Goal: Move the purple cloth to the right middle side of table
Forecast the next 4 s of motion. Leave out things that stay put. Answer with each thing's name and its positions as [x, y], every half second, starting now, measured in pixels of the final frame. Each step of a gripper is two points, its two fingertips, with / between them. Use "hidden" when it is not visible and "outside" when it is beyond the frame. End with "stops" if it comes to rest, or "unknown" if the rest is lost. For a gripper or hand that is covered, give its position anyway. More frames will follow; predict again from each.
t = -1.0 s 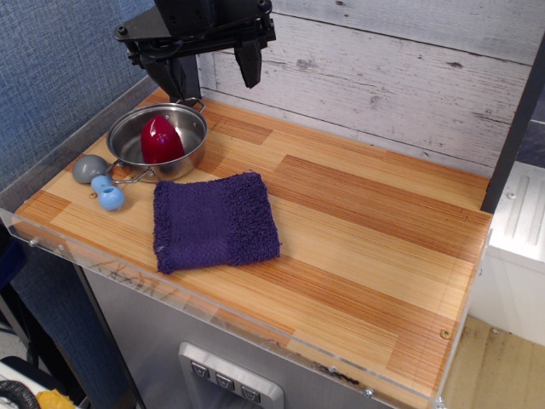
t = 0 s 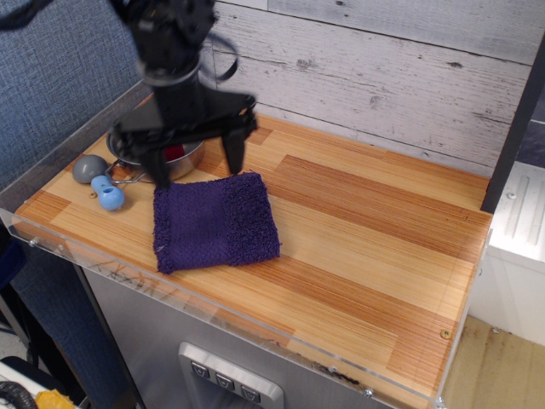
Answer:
purple cloth: [215, 222] [216, 220] [218, 217] [269, 208] [320, 199] [371, 230] [400, 256] stops
black robot gripper: [163, 187]/[236, 173] [154, 225]/[223, 213] [158, 239]/[223, 230] [209, 229]/[273, 221] [261, 219]/[323, 212] [305, 240]/[372, 243] [332, 258]/[403, 270] [321, 220]/[396, 226] [298, 152]/[376, 150]

